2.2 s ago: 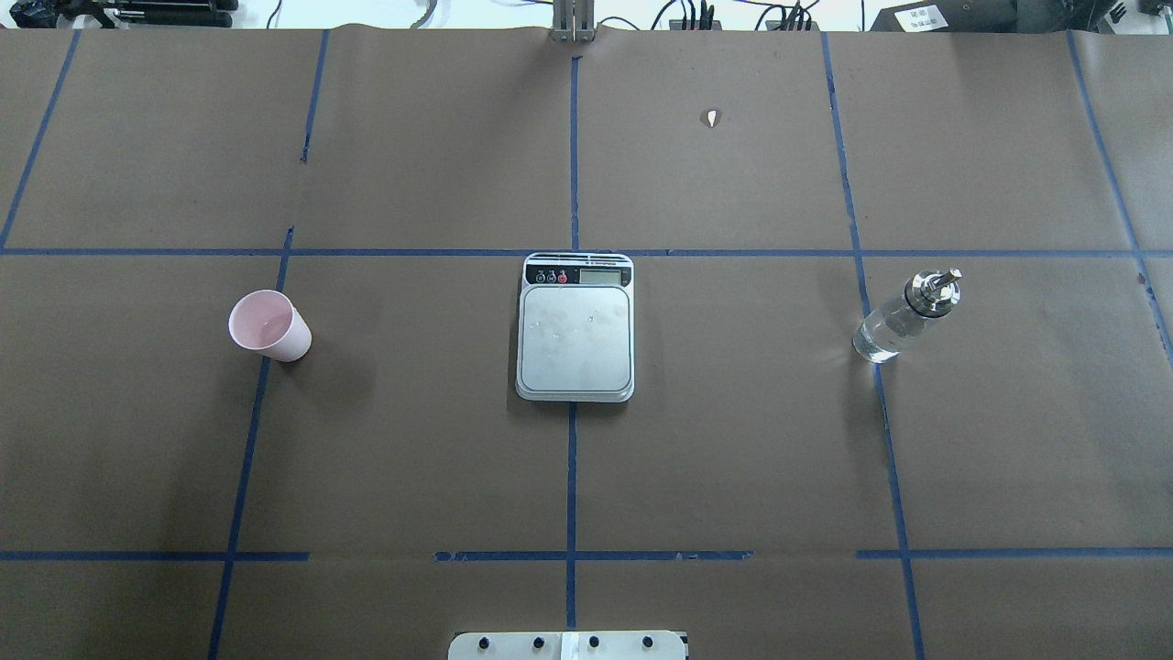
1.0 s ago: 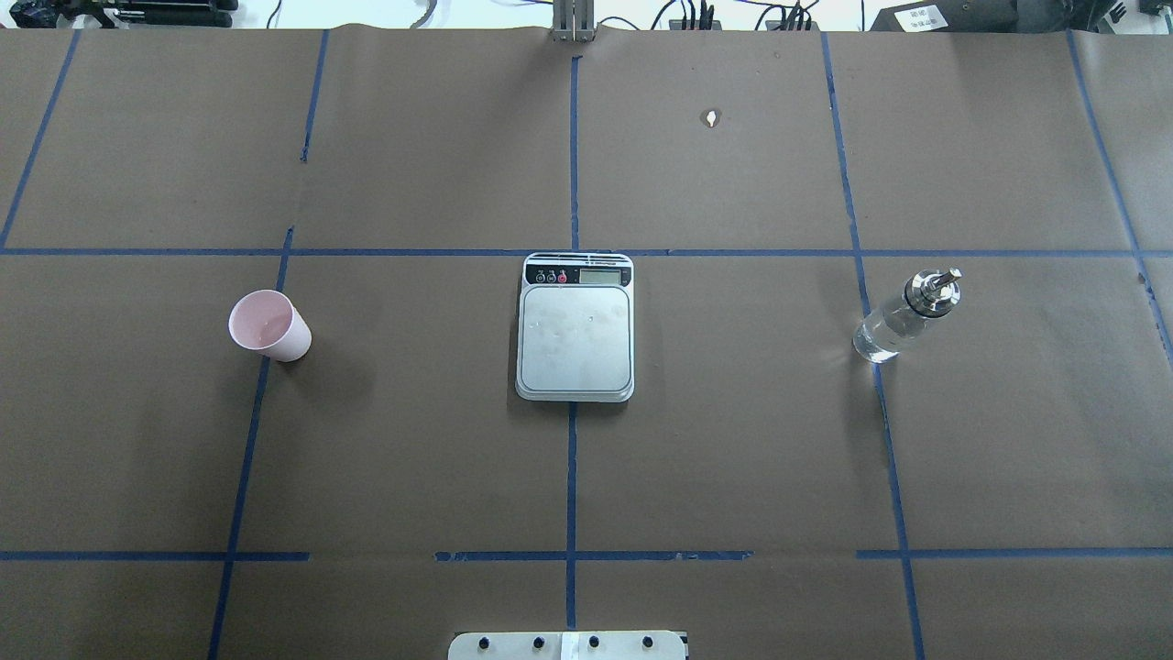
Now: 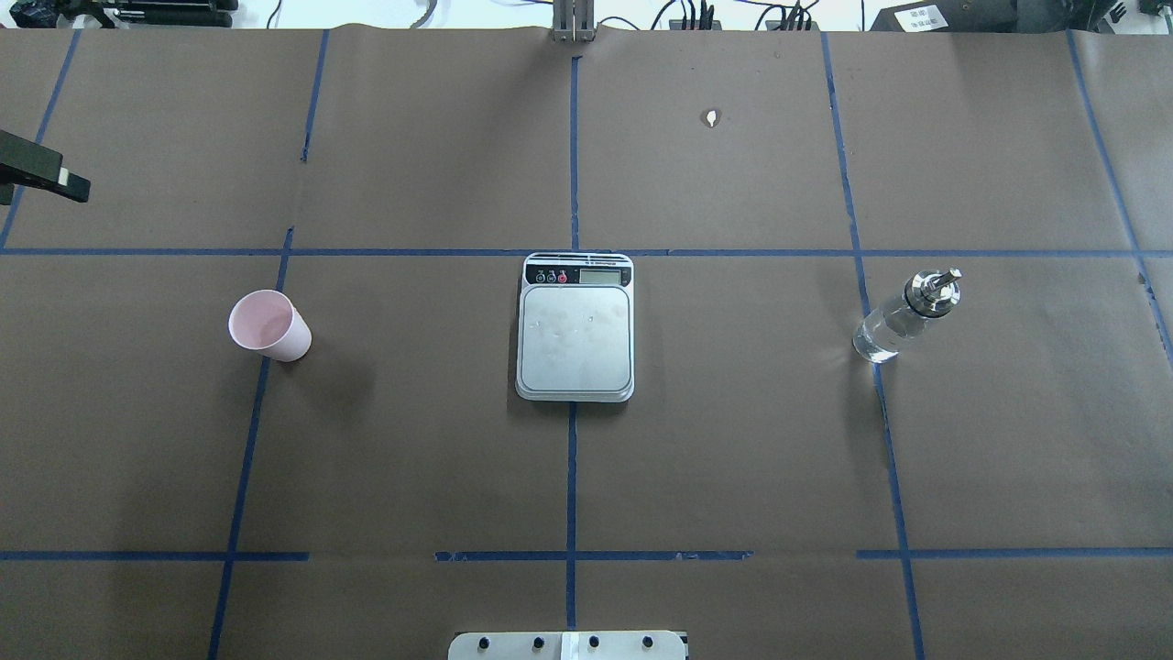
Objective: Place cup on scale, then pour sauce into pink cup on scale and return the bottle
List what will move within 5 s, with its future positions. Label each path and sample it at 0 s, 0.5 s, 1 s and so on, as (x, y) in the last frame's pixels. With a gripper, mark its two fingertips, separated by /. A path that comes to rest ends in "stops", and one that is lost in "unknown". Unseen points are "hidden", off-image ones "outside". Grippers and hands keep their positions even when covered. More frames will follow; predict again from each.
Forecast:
pink cup: (271, 325) (271, 325) (271, 325) (271, 325) (271, 325) (271, 325) (271, 325) (271, 325) (272, 323) (277, 316) (370, 281)
robot's left gripper: (15, 195)/(86, 194) (123, 272)/(199, 262) (159, 295)/(231, 288) (181, 315)/(252, 310) (196, 319)/(265, 316) (202, 320)/(270, 318) (216, 321)/(265, 320) (221, 322)/(266, 321) (240, 326)/(256, 325) (244, 322)/(247, 322) (332, 281)/(334, 280)

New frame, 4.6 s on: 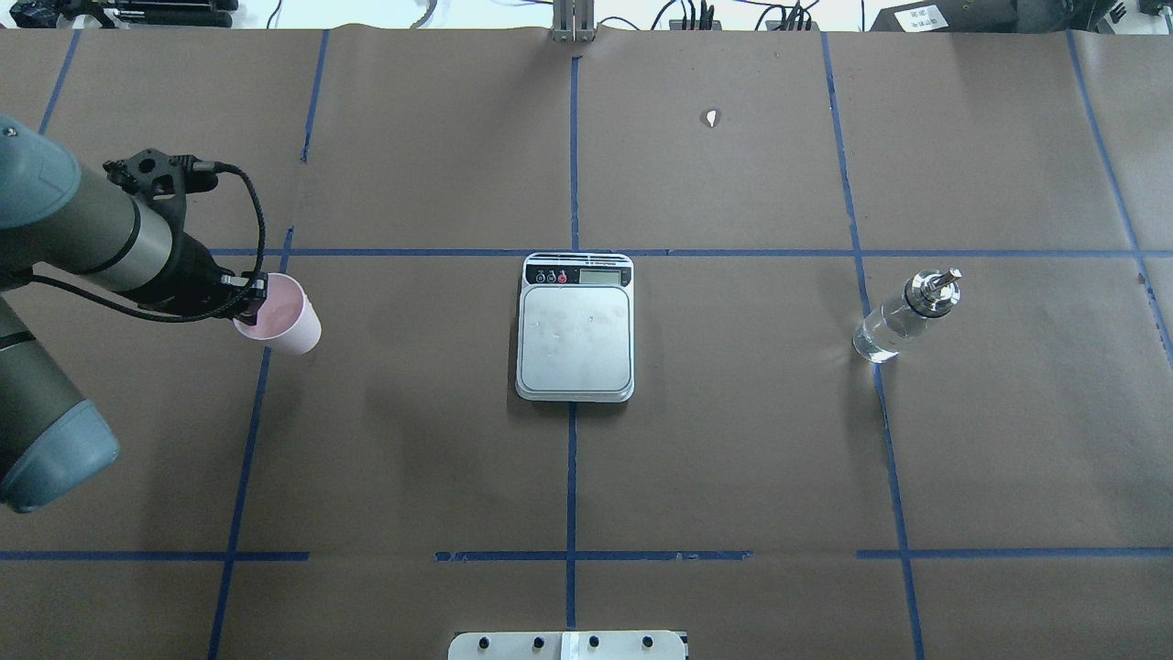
pink cup: (279, 313) (391, 274) (530, 288) (583, 297) (585, 306) (577, 313) stops
robot's left gripper: (250, 317)/(252, 317) (356, 277)/(358, 277) (505, 302)/(508, 301) (549, 304)/(552, 303) (559, 314)/(561, 313) (545, 320)/(547, 319) (531, 324)/(560, 314) (490, 324)/(563, 302) (427, 279)/(508, 266) (279, 221)/(365, 220) (136, 157)/(226, 174)
robot's right gripper: outside outside outside outside outside outside outside outside outside (1143, 279)/outside (1007, 333)/(1095, 336)

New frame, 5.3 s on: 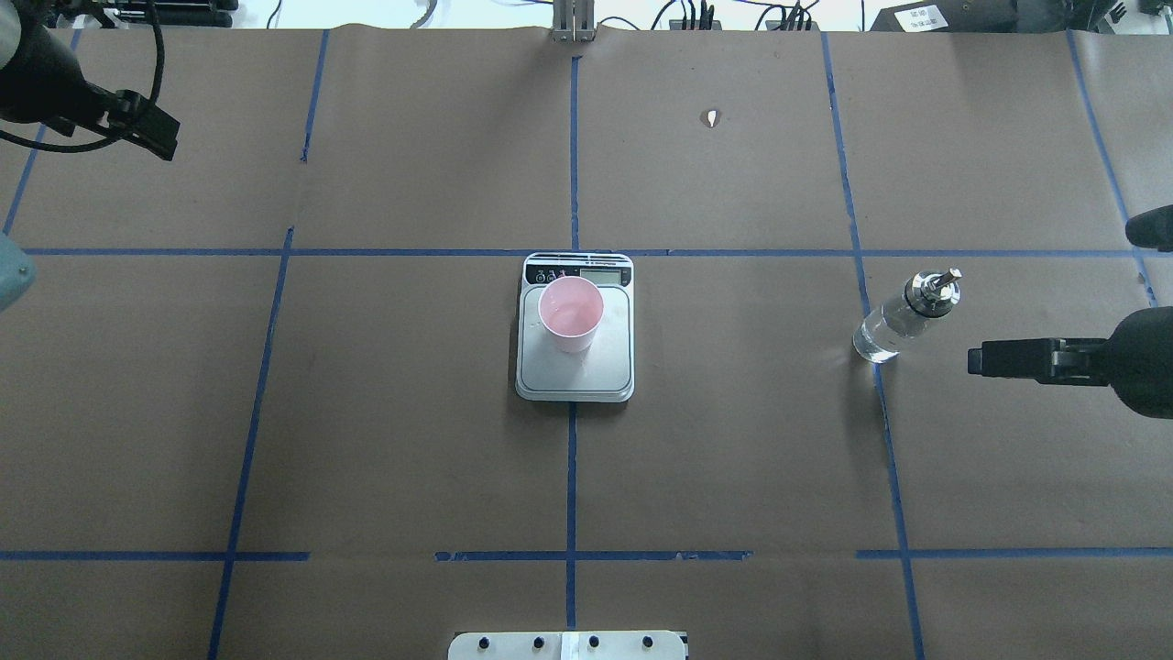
robot's left gripper: (79, 128)/(171, 151) outside/(89, 132) outside outside outside outside outside outside stops
robot's right gripper: (971, 362)/(1057, 366) (936, 388)/(1023, 389) (922, 375)/(1007, 373) (924, 362)/(1000, 354) (921, 358)/(995, 348) (914, 365)/(988, 354) (883, 367)/(957, 354) (871, 365)/(943, 350) (883, 361)/(954, 345) (882, 346)/(954, 330) (881, 342)/(952, 326)

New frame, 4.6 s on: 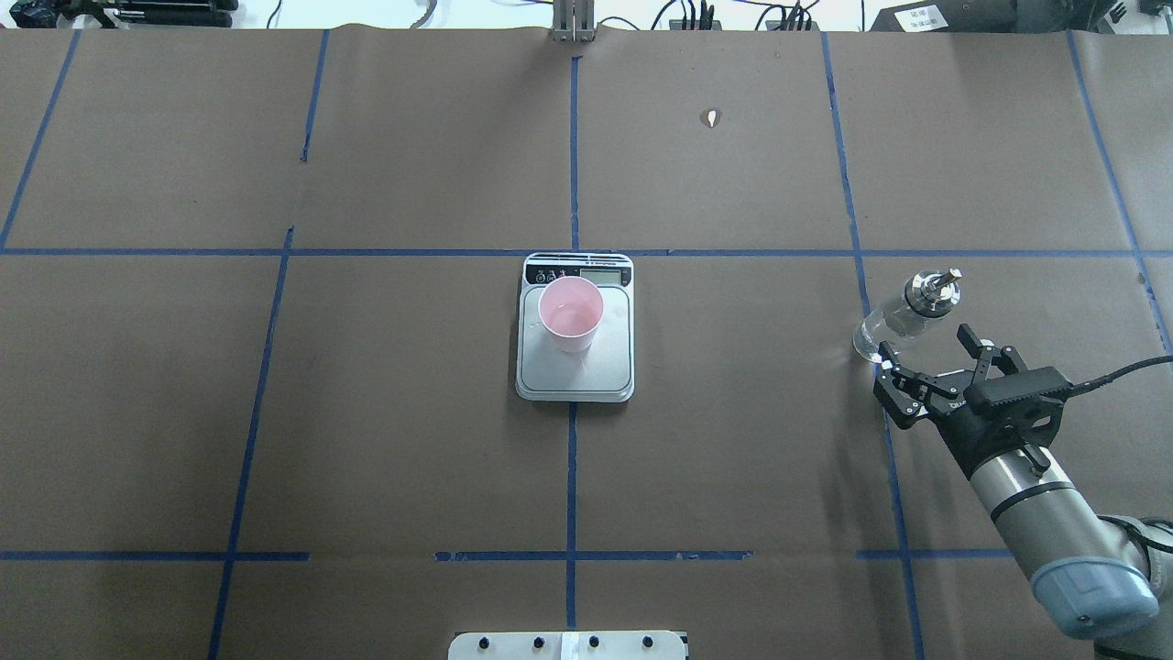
clear glass bottle with metal spout: (905, 319) (905, 319) (905, 319) (905, 319) (905, 319) (905, 319) (905, 319) (903, 315) (906, 300) (912, 282) (913, 263)
robot's right gripper: (882, 345)/(954, 329) (875, 340)/(946, 325) (866, 328)/(936, 315) (868, 319)/(938, 307) (870, 315)/(940, 303) (857, 313)/(926, 301) (854, 310)/(923, 299) (856, 306)/(922, 296) (863, 297)/(910, 290) (866, 276)/(914, 266) (870, 261)/(922, 243)

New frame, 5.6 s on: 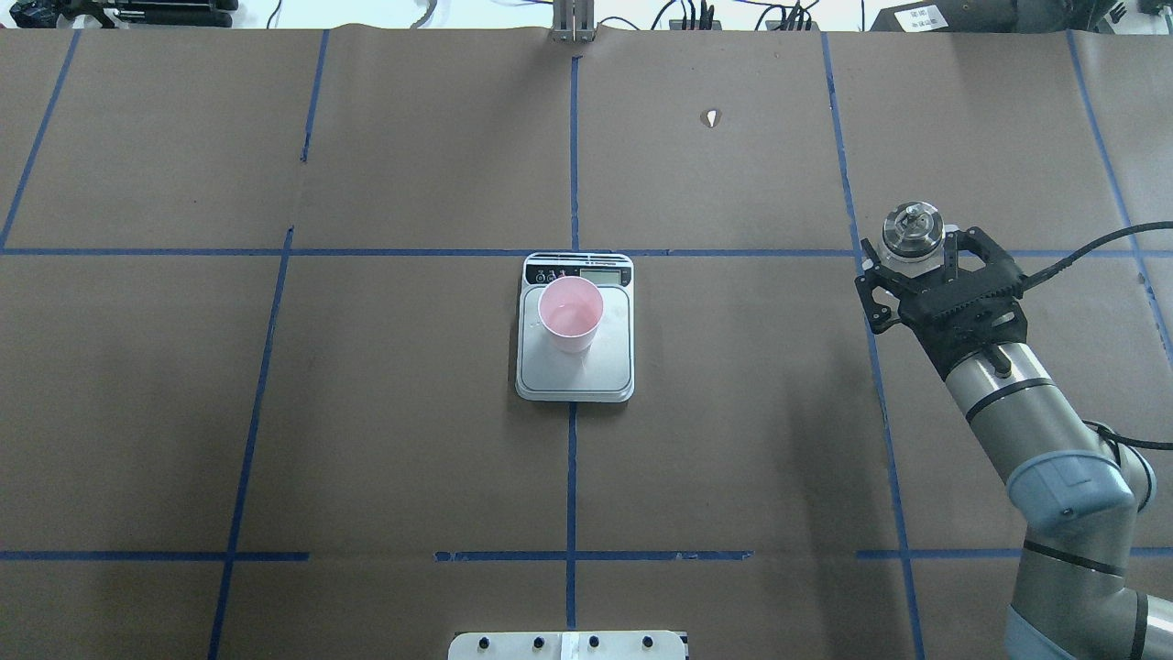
clear glass bottle with metal spout: (909, 240) (904, 221) (847, 199) (782, 190) (735, 191) (723, 205) (721, 228) (709, 233) (708, 239) stops
robot's right gripper: (865, 243)/(920, 219) (865, 228)/(921, 200) (807, 203)/(863, 170) (755, 201)/(803, 164) (713, 192)/(754, 154) (698, 208)/(734, 171) (704, 225)/(735, 193) (689, 228)/(716, 198) (694, 231)/(715, 202) (700, 235)/(716, 209) (702, 236)/(713, 210)

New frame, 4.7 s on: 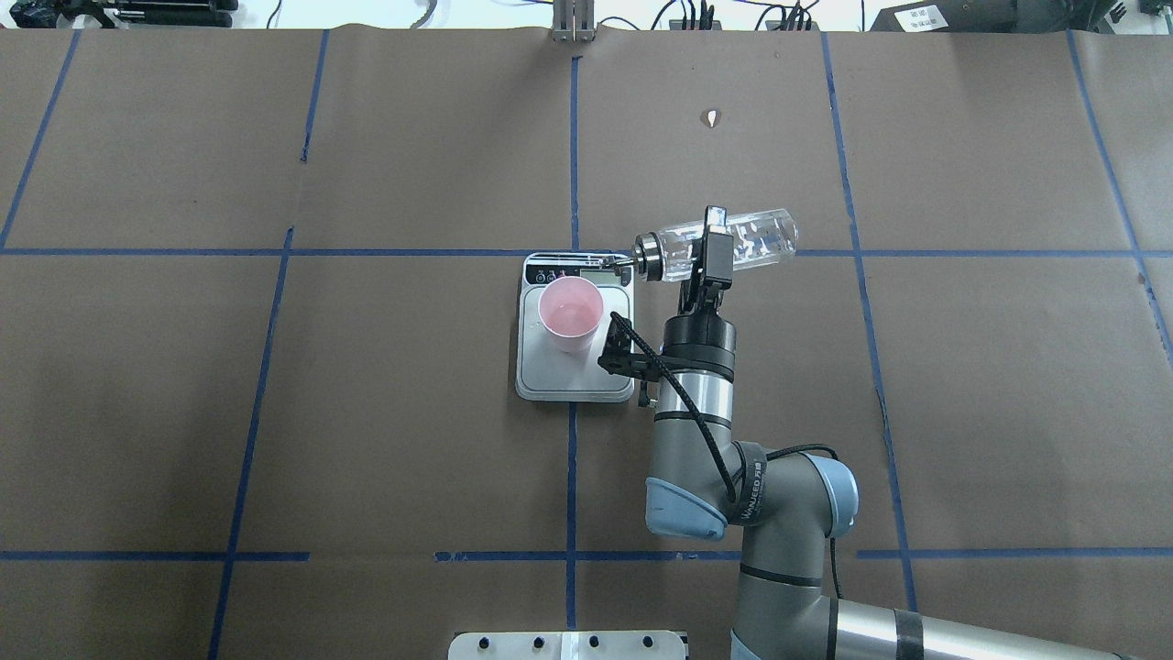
clear glass bottle with metal spout: (713, 246) (712, 246) (711, 248) (713, 249) (713, 249) (713, 248) (713, 248) (711, 245) (708, 241) (703, 239) (694, 228)
robot's right gripper: (701, 236)/(714, 210) (703, 236)/(712, 210) (702, 237)/(710, 213) (703, 238)/(710, 214) (704, 238)/(710, 213) (704, 237)/(711, 213) (704, 236)/(711, 212) (704, 236)/(711, 212) (699, 231)/(709, 205) (692, 229)/(708, 201) (678, 221)/(705, 191)

